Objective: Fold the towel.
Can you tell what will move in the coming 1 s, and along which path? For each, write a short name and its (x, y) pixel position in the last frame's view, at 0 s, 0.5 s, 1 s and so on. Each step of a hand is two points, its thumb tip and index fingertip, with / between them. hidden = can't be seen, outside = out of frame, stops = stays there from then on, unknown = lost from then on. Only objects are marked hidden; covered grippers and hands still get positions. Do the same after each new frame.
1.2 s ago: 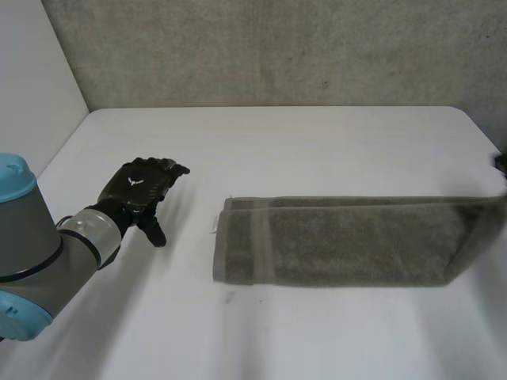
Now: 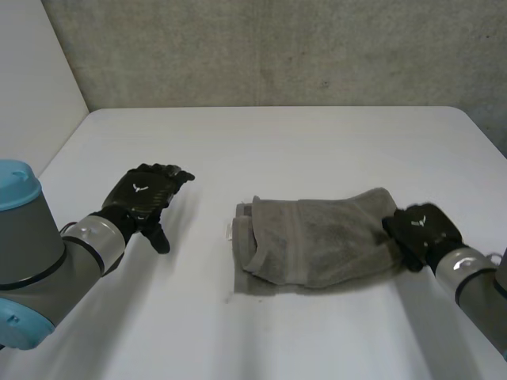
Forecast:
grey towel: (315, 241) (281, 247) (272, 246)
left robot hand: (165, 251)/(193, 177) (189, 248)/(210, 175) (233, 251)/(242, 180)
right robot hand: (414, 268)/(385, 223) (327, 253)/(296, 192) (322, 257)/(300, 189)

